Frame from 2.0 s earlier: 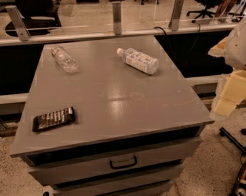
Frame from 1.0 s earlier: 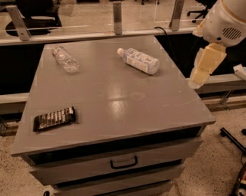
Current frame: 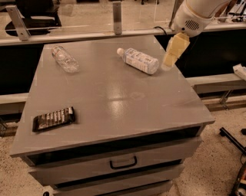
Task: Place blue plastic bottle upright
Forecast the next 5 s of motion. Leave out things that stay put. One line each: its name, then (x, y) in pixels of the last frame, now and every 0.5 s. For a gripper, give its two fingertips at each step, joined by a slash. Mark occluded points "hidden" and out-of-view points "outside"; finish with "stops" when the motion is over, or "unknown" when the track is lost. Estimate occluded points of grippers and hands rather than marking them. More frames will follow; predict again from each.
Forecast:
plastic bottle with blue and white label: (139, 61) (139, 61) (139, 61) (139, 61) (139, 61) (139, 61) (139, 61) (137, 62) (135, 62) (139, 56) (143, 49)
robot gripper with yellow fingers: (165, 69)/(171, 28) (152, 66)/(159, 30) (138, 63)/(148, 33) (127, 62)/(138, 35) (121, 63)/(134, 39) (119, 67)/(133, 44) (119, 71)/(135, 49) (121, 70)/(132, 52) (122, 69)/(129, 55) (124, 61)/(132, 48) (127, 51)/(134, 40)

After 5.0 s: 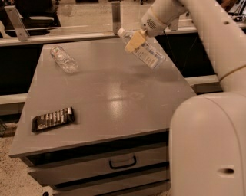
plastic bottle with blue and white label: (143, 49) (143, 45) (143, 43) (144, 43) (141, 41) (142, 40) (143, 38) (144, 40) (148, 42) (152, 47) (157, 51)
robot gripper with yellow fingers: (127, 51)/(134, 40) (130, 42)/(135, 34) (133, 39)/(138, 32) (135, 39)/(140, 32) (133, 38)/(138, 30) (135, 39)/(140, 29) (136, 39)/(142, 28) (137, 41)/(142, 30) (141, 43)/(146, 32) (145, 46)/(152, 35) (150, 53)/(158, 37)

